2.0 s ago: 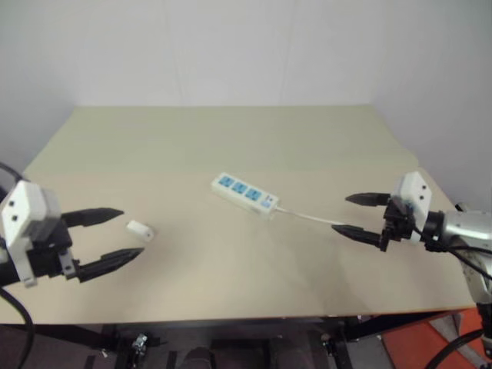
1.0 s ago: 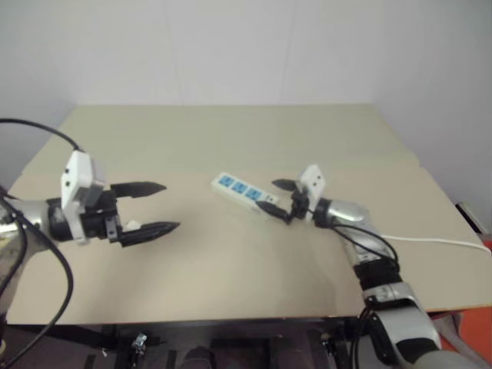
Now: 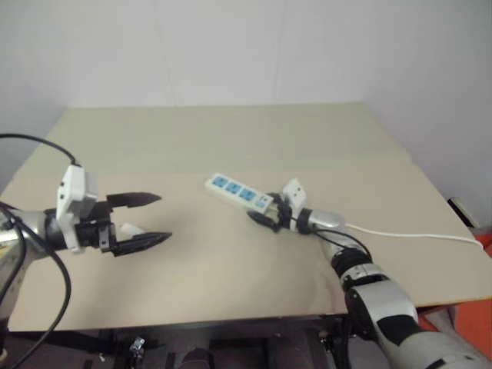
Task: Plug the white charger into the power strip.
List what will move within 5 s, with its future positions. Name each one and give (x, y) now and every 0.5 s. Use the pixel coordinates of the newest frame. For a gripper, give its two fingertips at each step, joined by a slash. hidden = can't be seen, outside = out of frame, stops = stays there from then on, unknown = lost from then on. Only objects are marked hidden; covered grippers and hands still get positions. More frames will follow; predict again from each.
white power strip with blue sockets: (239, 194) (236, 195) (231, 221) (229, 244) (226, 254) stops
white charger: (134, 233) (130, 235) (130, 235) (130, 235) (130, 235) (130, 235) (133, 236) (154, 220) (199, 187) (243, 213) (248, 228)
left gripper: (162, 198)/(173, 234) (157, 198)/(167, 234) (155, 192)/(158, 230) (149, 201)/(139, 238) (150, 218)/(131, 248) (144, 224)/(122, 254) (140, 231)/(132, 249) (161, 216)/(158, 230) (209, 181)/(206, 196) (253, 202)/(255, 218) (257, 218)/(261, 231)
right gripper: (261, 195)/(247, 212) (259, 197)/(245, 213) (258, 213)/(249, 237) (257, 228)/(254, 257) (254, 237)/(253, 268) stops

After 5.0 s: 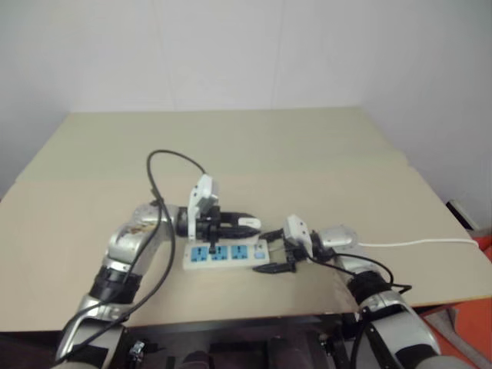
white charger: (248, 228) (244, 239) (243, 245) (242, 247) (236, 254) (237, 256) (236, 256) (237, 256) (238, 256) (242, 255) (247, 254)
left gripper: (257, 218)/(261, 231) (252, 227)/(257, 241) (251, 234)/(255, 247) (249, 235)/(253, 249) (243, 244)/(247, 259) (244, 247)/(247, 261) (243, 247)/(247, 261) (241, 247)/(246, 266) (237, 249)/(243, 278) (223, 243)/(230, 281) (184, 232)/(191, 268)
right gripper: (257, 238)/(252, 269) (255, 238)/(252, 269) (255, 238)/(252, 269) (255, 239)/(252, 270) (252, 242)/(249, 273) (253, 244)/(250, 274) (252, 244)/(250, 275) (252, 244)/(249, 275) (253, 244)/(250, 275) (265, 243)/(264, 273) (299, 235)/(298, 266)

